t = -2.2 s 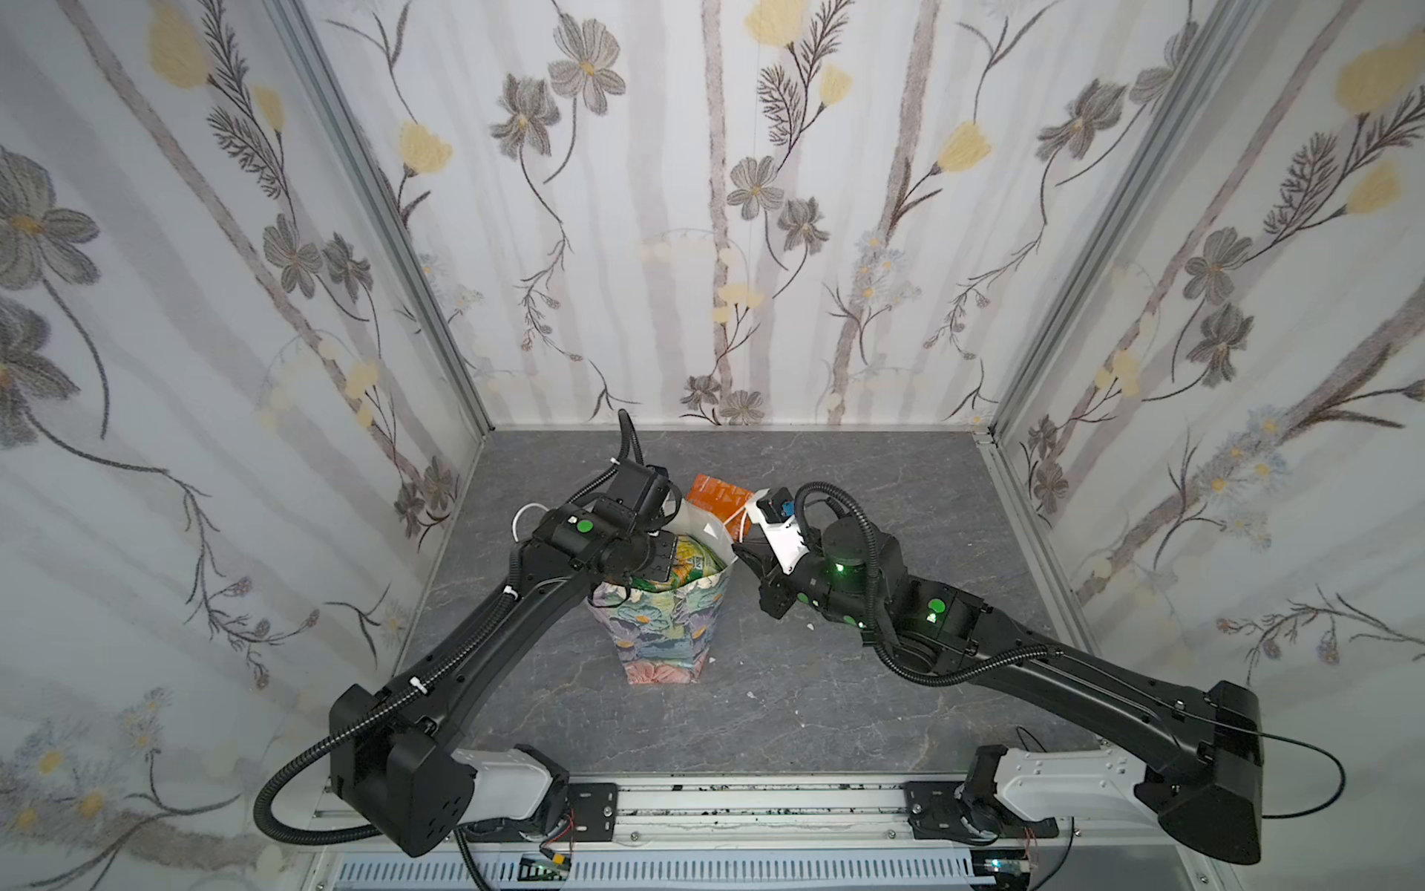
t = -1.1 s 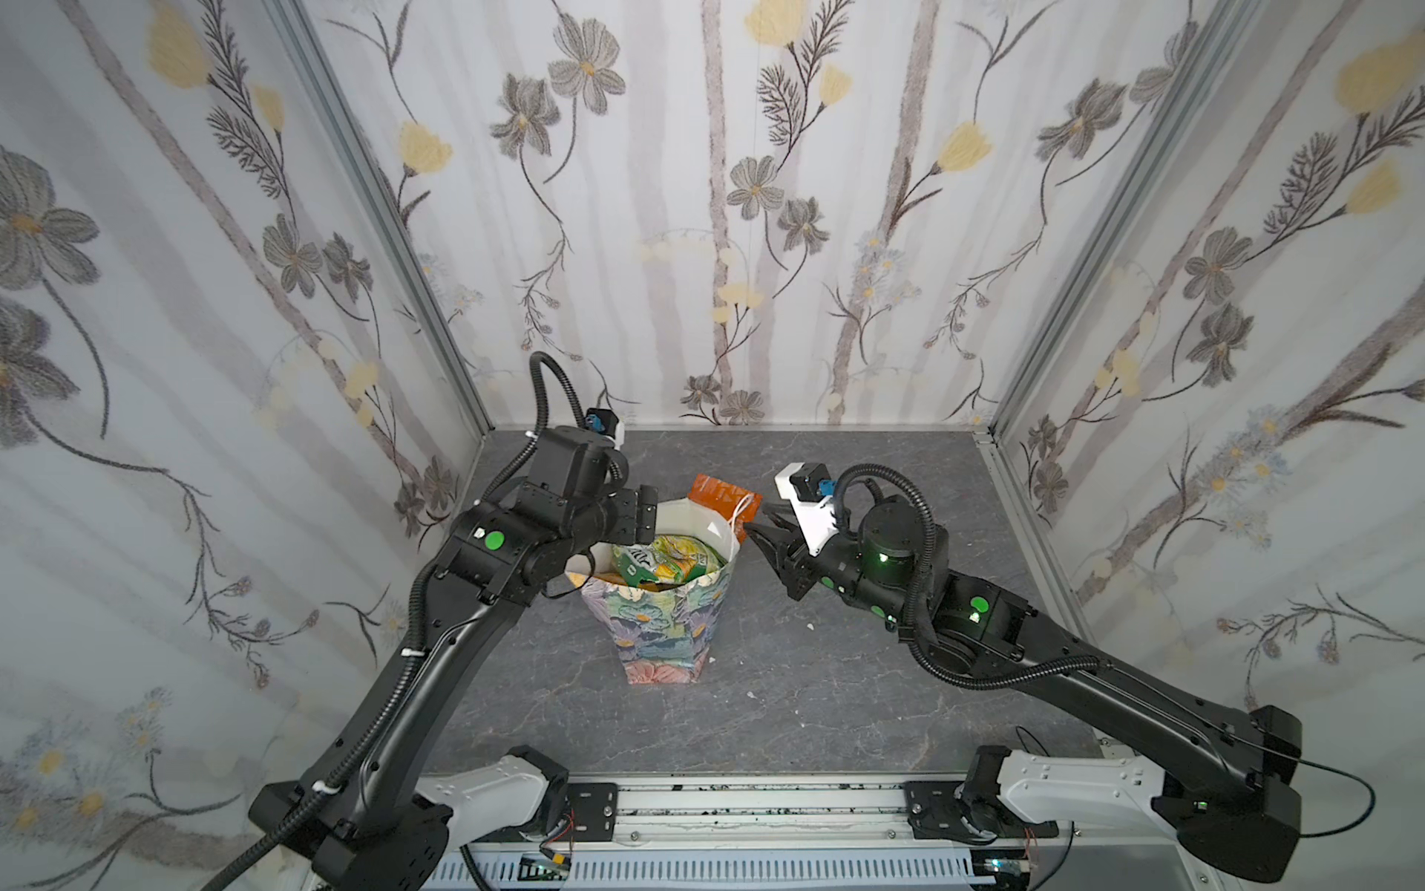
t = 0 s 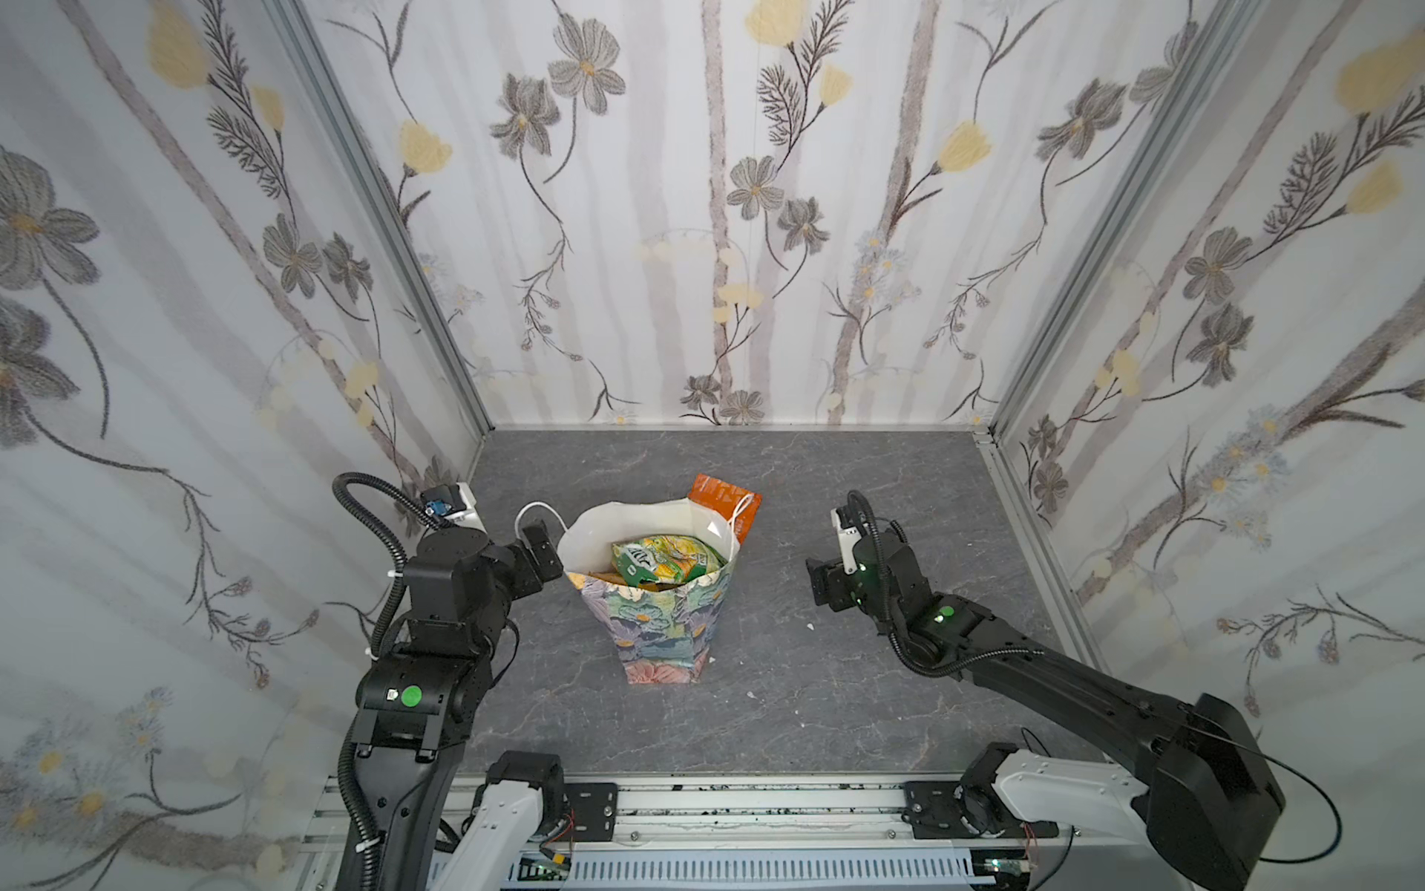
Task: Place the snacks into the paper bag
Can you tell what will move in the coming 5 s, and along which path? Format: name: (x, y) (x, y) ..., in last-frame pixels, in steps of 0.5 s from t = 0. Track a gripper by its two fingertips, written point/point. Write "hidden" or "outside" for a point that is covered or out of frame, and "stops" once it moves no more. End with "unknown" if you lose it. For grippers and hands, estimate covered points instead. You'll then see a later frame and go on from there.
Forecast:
orange snack packet: (719, 510) (719, 510) (719, 510) (718, 509) (717, 507) (716, 504) (715, 505) (722, 507) (742, 499) (740, 551) (739, 555)
robot's left gripper: (468, 550)/(541, 525) (481, 548)/(549, 524) (514, 549)/(576, 532) stops
robot's right gripper: (807, 564)/(853, 549) (759, 571)/(795, 544) (731, 571)/(762, 541) (720, 557)/(750, 528) (713, 543)/(739, 517) (719, 529)/(734, 514) (731, 522)/(731, 522) (747, 514)/(748, 514) (757, 500)/(758, 499) (755, 491)/(756, 491) (754, 549)/(785, 532)

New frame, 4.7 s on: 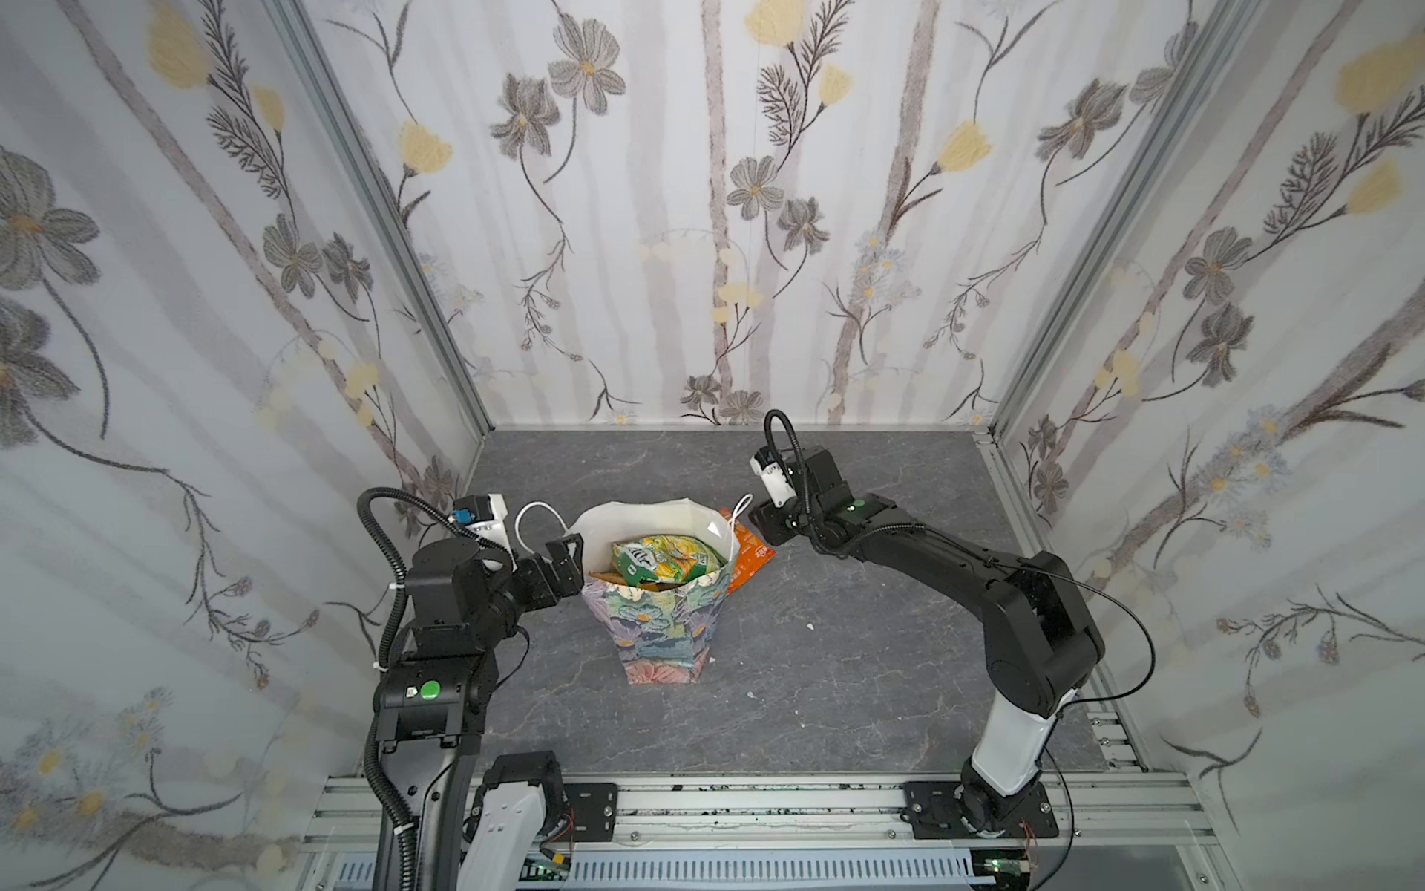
orange snack packet: (739, 555) (739, 555) (735, 553) (732, 545) (744, 548) (758, 554) (764, 556) (766, 557) (766, 557) (767, 554) (770, 538)
robot's right gripper: (750, 518)/(772, 506) (749, 560)/(779, 542) (743, 558)/(769, 543) (758, 551)/(759, 550) (772, 552)/(772, 552) (794, 575)/(794, 575) (788, 516)/(789, 516) (794, 535)/(815, 530) (786, 580)/(813, 576) (778, 580)/(800, 578) (786, 573)/(788, 573)

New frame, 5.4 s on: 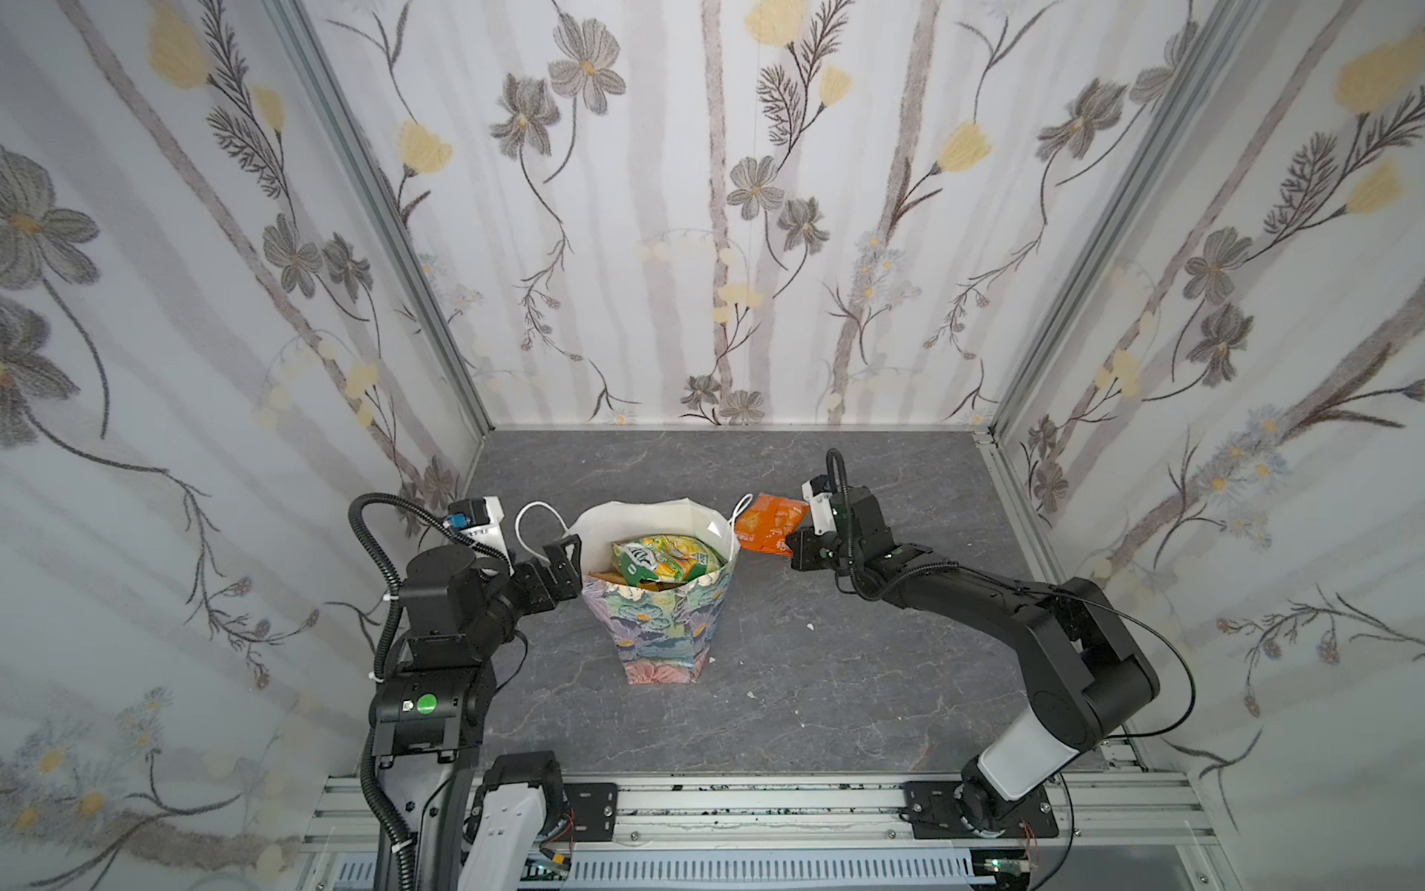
orange snack packet: (773, 526) (768, 477) (781, 446) (739, 467) (696, 488) (675, 511) (667, 529) (663, 537) stops
robot's left gripper: (515, 554)/(577, 540) (514, 554)/(577, 540) (515, 554)/(577, 540) (515, 554)/(577, 540) (515, 554)/(577, 540) (514, 554)/(577, 540) (515, 554)/(577, 540) (514, 552)/(577, 539) (535, 512)/(592, 510) (612, 492)/(666, 505) (648, 517)/(688, 525)
robot's right gripper: (786, 540)/(786, 540) (789, 492)/(789, 492) (805, 465)/(806, 464) (790, 453)/(791, 452) (725, 501)/(726, 501) (709, 529)/(709, 528) (698, 541)/(699, 540) (688, 550)/(707, 525) (714, 510)/(743, 487) (721, 534)/(754, 515) (738, 528)/(739, 528)

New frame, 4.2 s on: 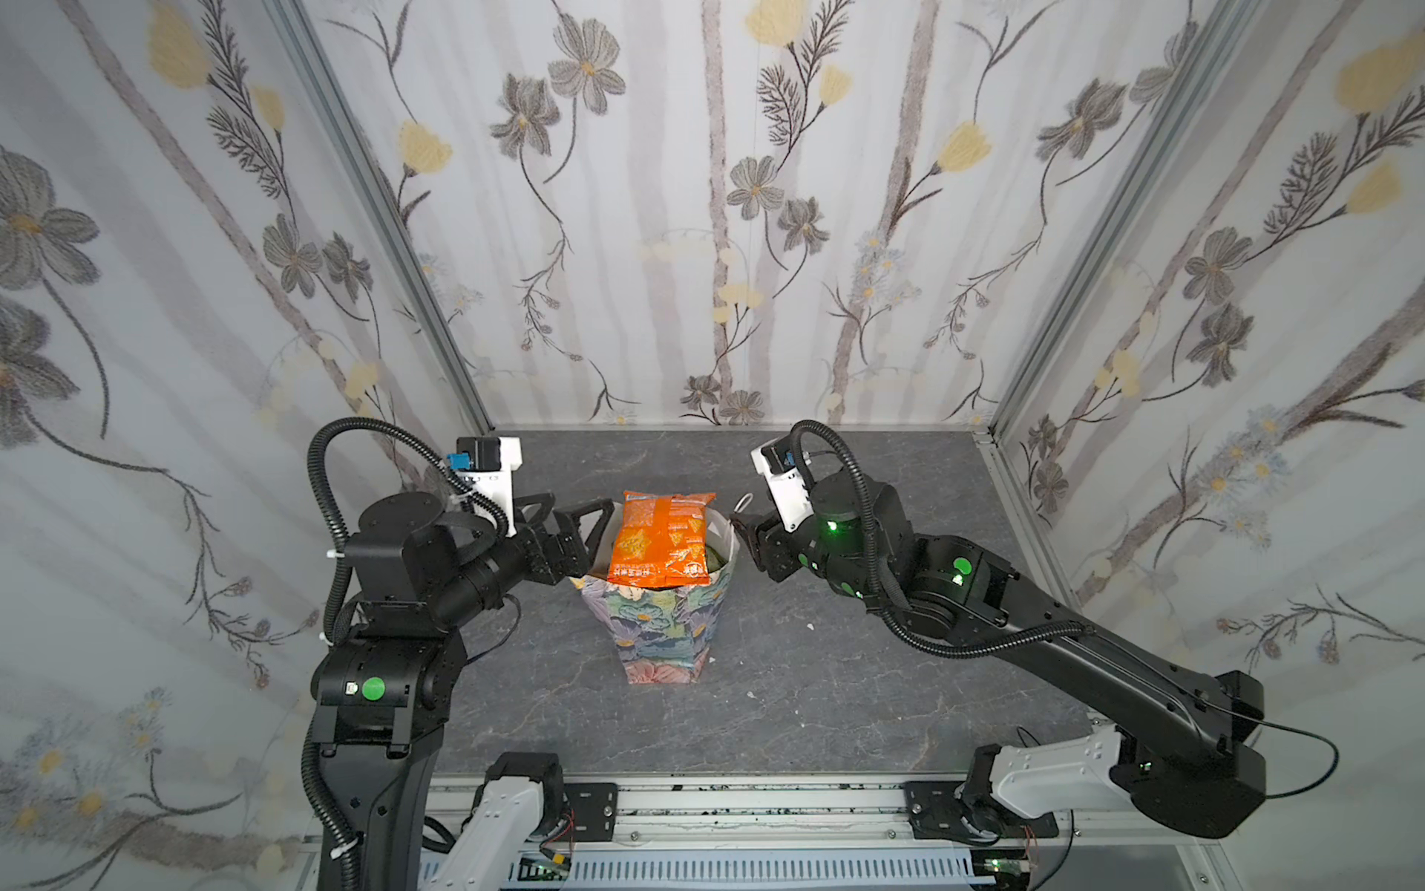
orange snack packet: (661, 541) (664, 542) (667, 543) (668, 543) (663, 543) (652, 549) (653, 552) (657, 551) (662, 551) (677, 553) (699, 557)
colorful patterned paper bag: (659, 590) (662, 590) (664, 590) (667, 590) (672, 589) (682, 595) (686, 595) stops
robot's left gripper: (557, 498)/(613, 503) (629, 510)/(681, 522) (653, 509)/(692, 517) (652, 530)/(691, 537) (649, 530)/(689, 538) (623, 538)/(666, 548) (612, 509)/(668, 521) (603, 550)/(664, 557) (600, 548)/(660, 550) (654, 533)/(704, 543) (691, 537)/(724, 560)
robot's right gripper: (731, 519)/(765, 497) (721, 529)/(734, 521) (739, 528)/(740, 528) (744, 525)/(745, 524) (740, 525)/(741, 524) (741, 518)/(741, 518) stops

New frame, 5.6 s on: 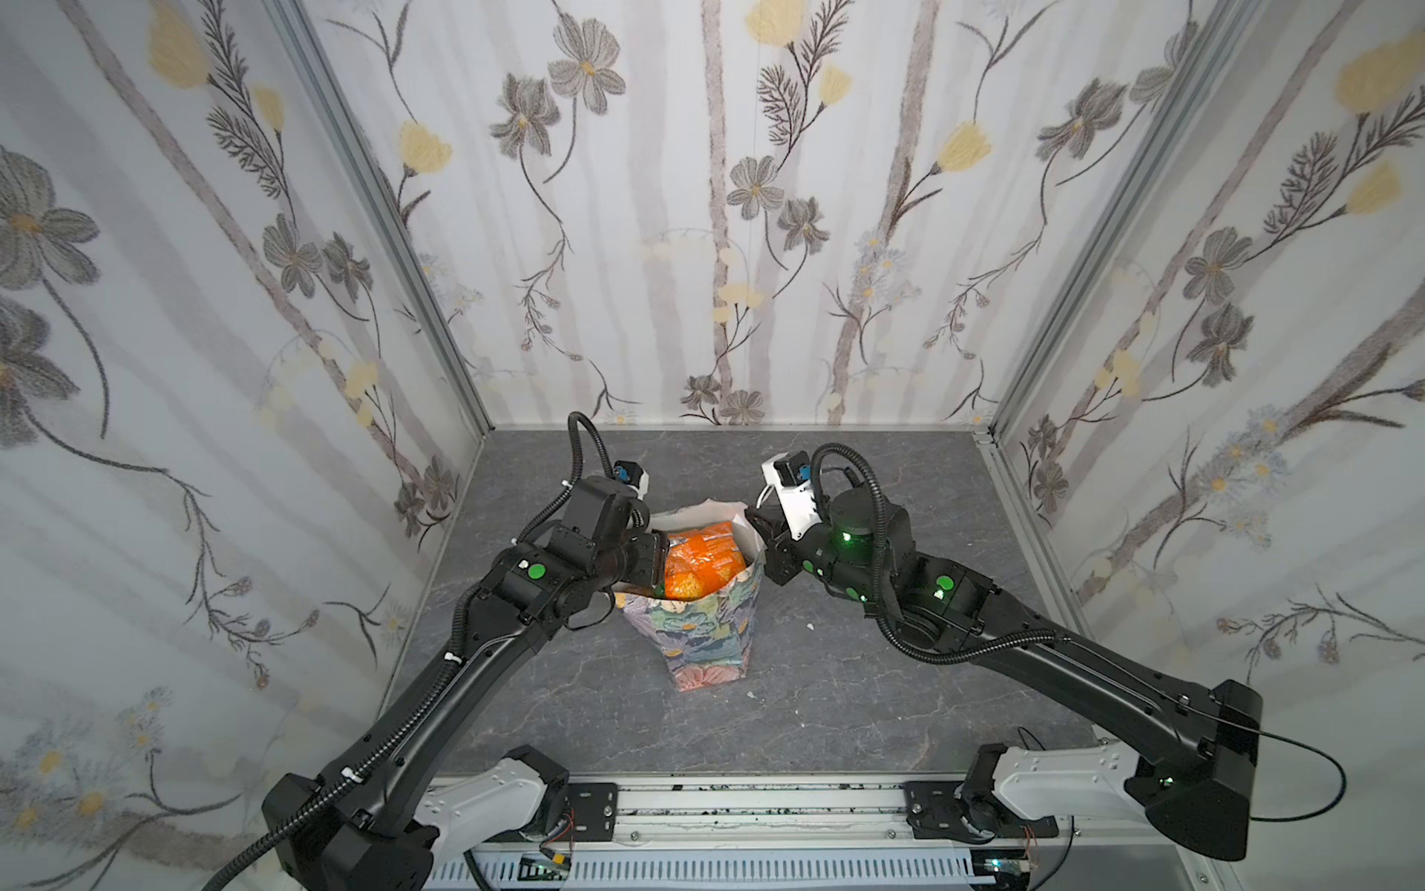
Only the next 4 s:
orange snack packet: (701, 559) (704, 557) (707, 559) (710, 566) (715, 562) (725, 557) stops
colorful patterned paper bag: (697, 595) (697, 595) (698, 595) (704, 595) (710, 593) (718, 590) stops
robot's left gripper: (627, 540)/(667, 547) (660, 513)/(692, 522) (694, 556)/(708, 561) (697, 547)/(705, 549) (628, 469)/(687, 480) (502, 469)/(569, 463) (473, 525)/(537, 503) (460, 613)/(508, 570) (520, 550)/(573, 532)
robot's right gripper: (746, 513)/(747, 512) (747, 513)/(747, 512) (745, 512)/(746, 512) (763, 514)/(764, 514) (800, 513)/(801, 513) (827, 527)/(828, 527) (841, 519)/(891, 507) (942, 529)/(1004, 551) (930, 544)/(988, 557)

